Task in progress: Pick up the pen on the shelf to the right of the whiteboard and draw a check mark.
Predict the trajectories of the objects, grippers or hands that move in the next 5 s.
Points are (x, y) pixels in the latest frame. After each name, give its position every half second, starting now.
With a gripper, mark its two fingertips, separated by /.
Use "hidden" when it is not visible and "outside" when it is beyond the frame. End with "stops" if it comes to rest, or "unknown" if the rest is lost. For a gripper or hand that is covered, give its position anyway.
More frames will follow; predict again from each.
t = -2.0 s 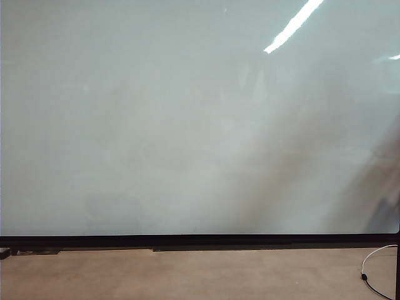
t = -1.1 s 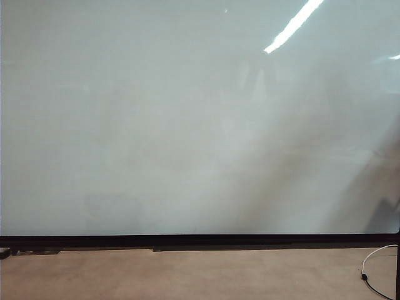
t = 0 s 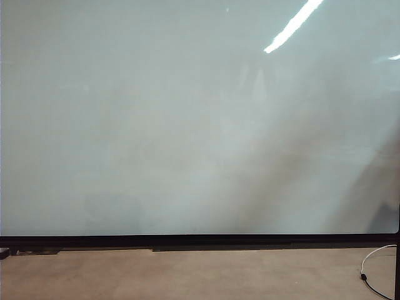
white marker pen: hidden hidden hidden hidden (361, 84) (326, 76) (291, 83) (259, 98) (237, 103) (236, 102) (241, 105)
robot's right gripper: outside outside outside outside (379, 76)/(384, 77) (332, 62)/(336, 64) (307, 70)/(310, 72) (263, 94)/(266, 96) (245, 94)/(248, 96) (243, 96)/(246, 98) (248, 100)/(251, 102)

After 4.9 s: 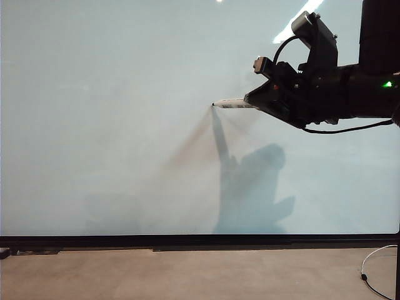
white marker pen: (240, 104) (243, 108) (248, 116) (256, 126) (256, 126) (257, 124) (264, 117) (271, 106) (277, 101) (286, 92) (295, 81)
robot's right gripper: (247, 99)/(249, 101) (249, 102)/(252, 104) (256, 113)/(259, 115) (264, 122)/(267, 124) (264, 121)/(267, 123) (265, 119)/(269, 121) (275, 109)/(278, 110) (281, 96)/(284, 98) (289, 90)/(293, 91) (300, 79)/(303, 80) (309, 67)/(313, 68)

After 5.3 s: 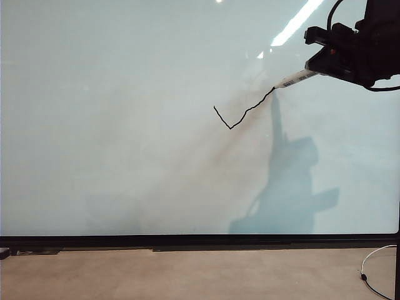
white marker pen: (300, 76) (311, 78) (339, 71) (362, 69) (379, 74) (390, 78) (396, 82) hidden hidden hidden hidden
robot's right gripper: (312, 63)/(315, 64) (320, 67)/(324, 68) (354, 52)/(358, 53) (380, 49)/(385, 50) (399, 52)/outside outside outside outside outside outside outside

